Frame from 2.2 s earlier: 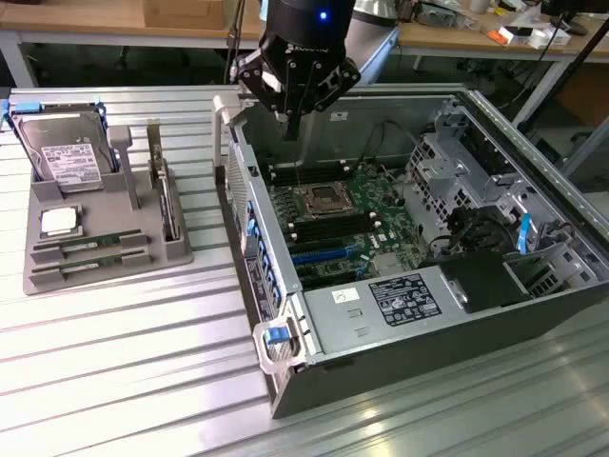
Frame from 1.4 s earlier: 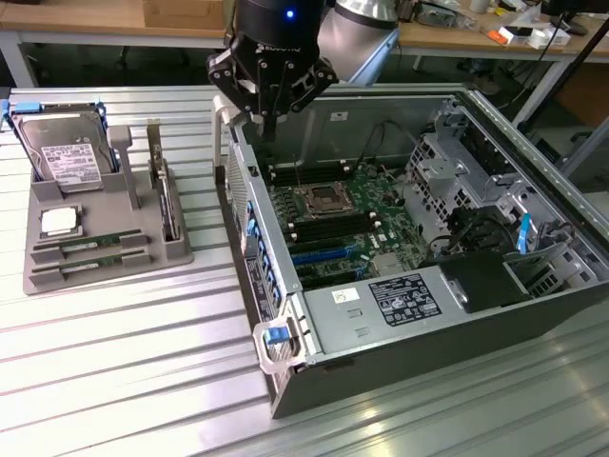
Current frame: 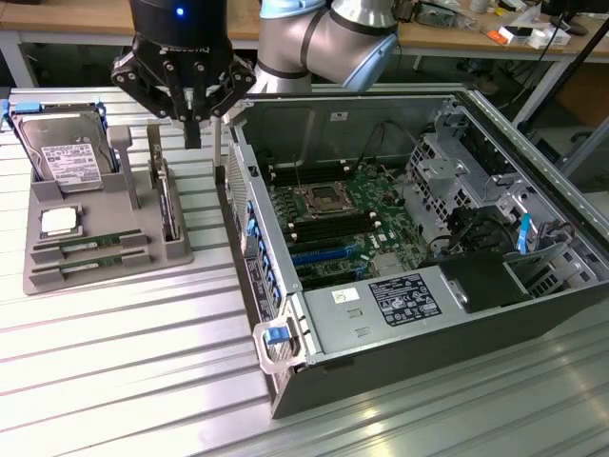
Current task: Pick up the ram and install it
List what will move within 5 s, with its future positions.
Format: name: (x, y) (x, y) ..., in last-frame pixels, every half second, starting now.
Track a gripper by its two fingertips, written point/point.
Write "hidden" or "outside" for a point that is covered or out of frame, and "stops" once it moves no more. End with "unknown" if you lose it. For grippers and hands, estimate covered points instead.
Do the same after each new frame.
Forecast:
black two-finger gripper: (189, 149)/(197, 149) (167, 150)/(175, 150) (145, 152)/(153, 152) (123, 154)/(130, 153) (101, 156)/(108, 155) (96, 157)/(104, 155) stops

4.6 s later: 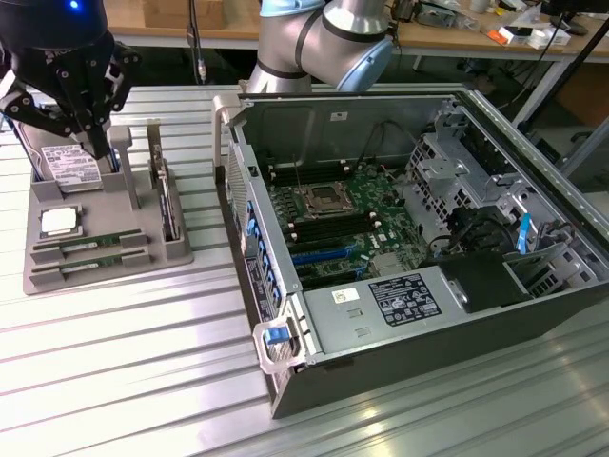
black two-finger gripper: (97, 158)/(103, 154) (97, 158)/(102, 154) (96, 158)/(101, 153) (94, 157)/(99, 152) (92, 157)/(96, 152) (90, 159)/(92, 154) (86, 168)/(88, 163) (82, 177)/(84, 172) (78, 186)/(80, 181) (77, 199)/(78, 194) (78, 208)/(80, 203)

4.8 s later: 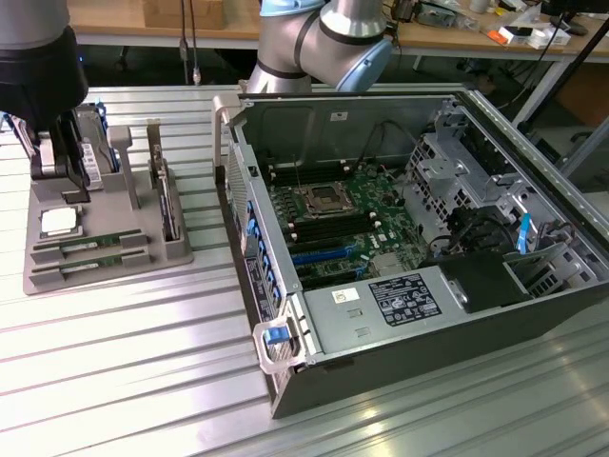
black two-finger gripper: (77, 203)/(79, 198) (79, 215)/(81, 211) (81, 227)/(83, 222) (84, 236)/(85, 231) (87, 242)/(88, 237) (90, 247)/(91, 242) (94, 251)/(95, 247) (97, 256)/(98, 251) (97, 259)/(98, 254) (95, 261)/(96, 255) (93, 263)/(94, 257)

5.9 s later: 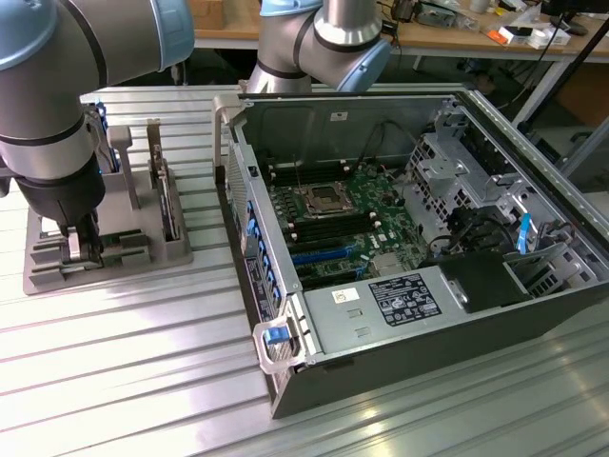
green RAM stick: (88, 265) (88, 265) (88, 265) (84, 253) (78, 240) (74, 233) (71, 228) (68, 222) (64, 215) (60, 203) (56, 192)
black two-finger gripper: (90, 267)/(91, 259) (91, 264)/(91, 260) (91, 264)/(91, 260) (87, 253)/(88, 249) (82, 240)/(83, 237) (79, 233)/(80, 229) (77, 228)/(78, 225) (74, 222)/(75, 218) (70, 214)/(71, 210) (65, 203)/(66, 198) (60, 191)/(61, 187)

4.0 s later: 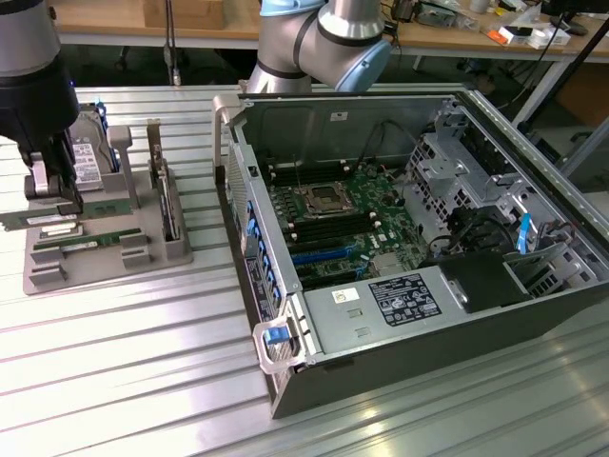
green RAM stick: (64, 215) (60, 203) (56, 192) (53, 180) (49, 168) (51, 160) (56, 153) (89, 150) (129, 147) (169, 145) (223, 142)
black two-finger gripper: (70, 214)/(71, 210) (65, 203)/(66, 198) (60, 191)/(61, 187) (55, 179)/(56, 175) (50, 168)/(51, 163) (51, 158)/(53, 154) (57, 151)/(59, 147) (92, 148)/(93, 144) (135, 145)/(135, 142) (178, 143)/(177, 139) (232, 140)/(230, 136)

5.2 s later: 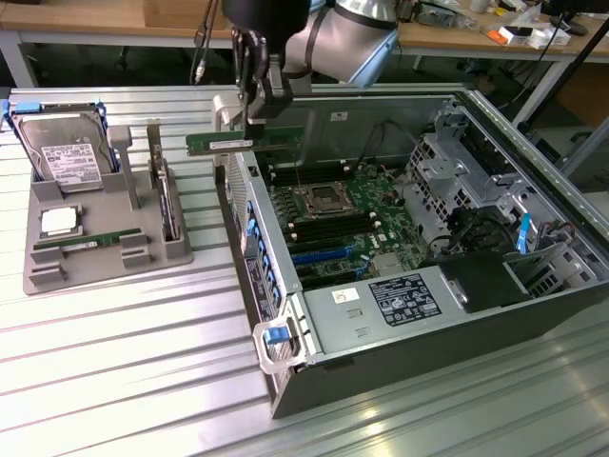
green RAM stick: (245, 141) (288, 139) (324, 137) (357, 135) (375, 134) (393, 133) (411, 132) (411, 132) (410, 132) (400, 139) (390, 145)
black two-finger gripper: (254, 139)/(252, 135) (298, 137)/(295, 133) (335, 135)/(331, 131) (367, 133)/(364, 129) (385, 132)/(381, 129) (403, 131)/(399, 128) (421, 130)/(417, 128) (420, 130)/(416, 128) (420, 130)/(416, 128) (409, 138)/(405, 135) (400, 144)/(397, 141)

